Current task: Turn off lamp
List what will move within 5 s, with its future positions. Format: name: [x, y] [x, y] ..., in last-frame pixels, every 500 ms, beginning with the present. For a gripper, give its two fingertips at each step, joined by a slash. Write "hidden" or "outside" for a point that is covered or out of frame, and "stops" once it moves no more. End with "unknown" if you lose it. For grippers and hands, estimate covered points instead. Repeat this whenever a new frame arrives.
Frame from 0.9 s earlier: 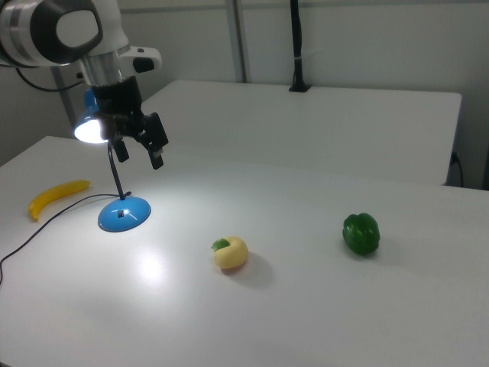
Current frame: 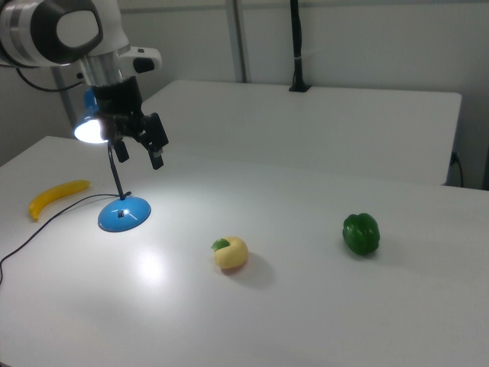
gripper: [165, 167]/[134, 162] [160, 171]/[142, 168] [152, 172]/[151, 171] [146, 180]/[145, 180] [147, 189]/[146, 189] [144, 201]/[144, 201] [136, 212]/[136, 212] [136, 217]/[136, 217] [130, 217]/[130, 217] stops

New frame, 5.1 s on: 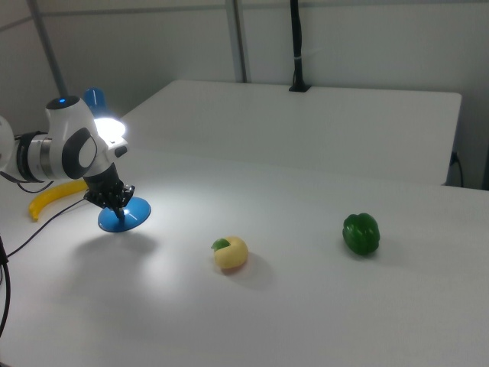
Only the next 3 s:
gripper: [131, 217]/[131, 217] [131, 220]/[131, 220] [127, 231]/[127, 231] [147, 220]/[147, 220] [160, 192]/[160, 192] [158, 168]/[157, 168] [160, 168]/[146, 166]

